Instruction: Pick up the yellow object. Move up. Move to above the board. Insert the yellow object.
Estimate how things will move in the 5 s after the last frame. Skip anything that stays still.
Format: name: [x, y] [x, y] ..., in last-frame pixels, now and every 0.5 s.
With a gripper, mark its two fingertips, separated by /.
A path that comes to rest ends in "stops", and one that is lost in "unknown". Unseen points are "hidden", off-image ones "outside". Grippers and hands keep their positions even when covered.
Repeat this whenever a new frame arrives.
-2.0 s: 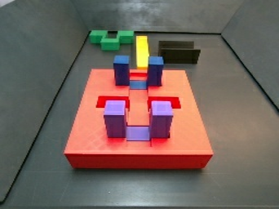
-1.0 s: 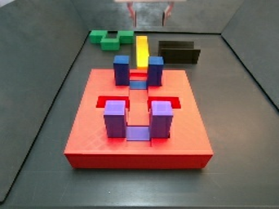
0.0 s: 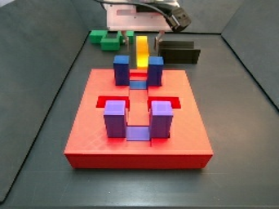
yellow block: [142, 54] [142, 54] [142, 54] [140, 54] [141, 47] [141, 41] [141, 27] hidden hidden hidden hidden
gripper: [155, 50]/[129, 51] [154, 54]/[129, 54] [148, 53]/[136, 54] [146, 54]/[135, 54] [145, 54]/[133, 54] [146, 51]/[135, 51] [146, 22]/[133, 22] outside outside outside outside

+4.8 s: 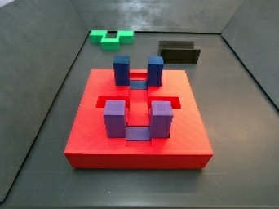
yellow block: hidden hidden hidden hidden [155, 67] [145, 74] [145, 78] [134, 80] [135, 83] [146, 83] [142, 92]
gripper: outside outside outside [160, 39]/[136, 39] [166, 57]/[143, 57] [155, 64]/[133, 64] [154, 70]/[132, 69] [144, 71]/[123, 71] [145, 74]/[123, 73] [154, 74]/[133, 74] [151, 82]/[131, 81]

